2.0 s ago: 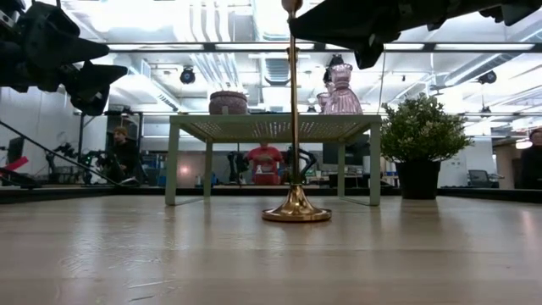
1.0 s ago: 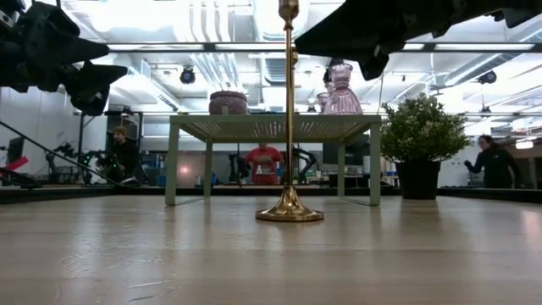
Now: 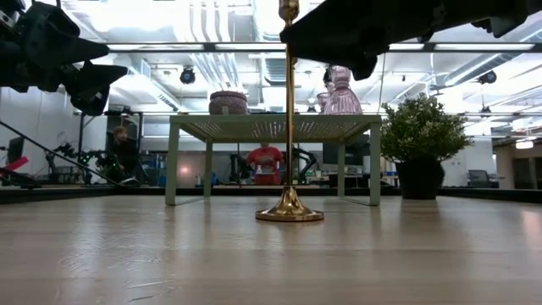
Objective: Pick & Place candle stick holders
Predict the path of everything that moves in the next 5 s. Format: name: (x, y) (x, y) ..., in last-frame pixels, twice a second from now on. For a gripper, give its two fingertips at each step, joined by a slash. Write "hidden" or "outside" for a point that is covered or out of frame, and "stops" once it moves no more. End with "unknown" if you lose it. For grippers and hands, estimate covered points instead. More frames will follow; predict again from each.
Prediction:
gold candlestick holder: (290, 109) (290, 108) (278, 70) (285, 33) (286, 34) (286, 51) (288, 58) (291, 62) stops
robot's right gripper: (282, 42)/(286, 53) (283, 46)/(284, 49) (280, 12)/(280, 12) outside outside (284, 19)/(284, 19) (286, 33)/(287, 33) (289, 39)/(289, 40) (289, 41)/(290, 41) (283, 38)/(289, 41) (283, 36)/(292, 41)

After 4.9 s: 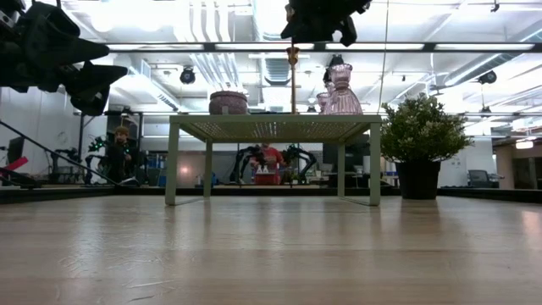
robot's left gripper: (124, 77)/(108, 61) (124, 77)/(108, 61) (124, 77)/(108, 61) (124, 77)/(108, 61) (124, 77)/(108, 61) (124, 77)/(108, 61) (126, 76)/(112, 59) (100, 79)/(73, 56) outside outside outside
robot's right gripper: (281, 36)/(290, 41) (291, 41)/(302, 47) (291, 29)/(301, 36) outside/(293, 12) outside outside (367, 5)/(367, 5) (393, 46)/(393, 47) (395, 45)/(395, 45) (395, 50)/(395, 50) (395, 50)/(395, 50)

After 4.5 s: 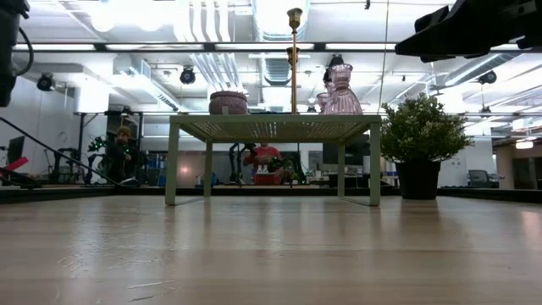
robot's left gripper: outside outside outside outside outside outside outside outside outside (66, 17)/(62, 15) outside

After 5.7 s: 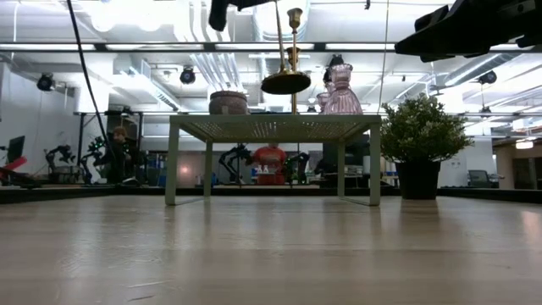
gold candlestick holder: (280, 38) (290, 44) (294, 48) (294, 50) stops
robot's left gripper: outside (295, 14)/(296, 13) (294, 30)/(295, 29) (296, 35)/(297, 34) (293, 40)/(300, 36) (287, 52)/(294, 48) (277, 45)/(284, 41) (250, 32)/(254, 23) (183, 16)/(183, 16) (138, 43)/(138, 42) (117, 59)/(117, 59)

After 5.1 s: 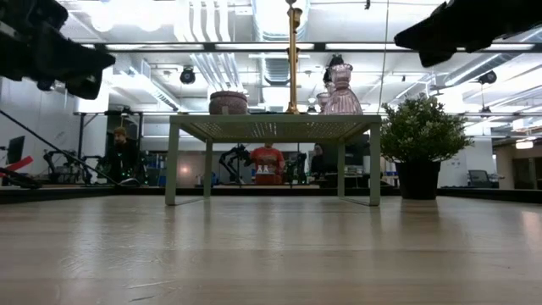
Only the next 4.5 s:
robot's left gripper: (112, 62)/(112, 62) (106, 49)/(106, 49) (106, 66)/(105, 66) (109, 72)/(109, 72) (104, 69)/(104, 69) stops
robot's right gripper: (394, 42)/(394, 42) (391, 22)/(390, 23) (378, 45)/(378, 45) (415, 20)/(415, 20) (454, 31)/(454, 31) (460, 50)/(460, 50) stops

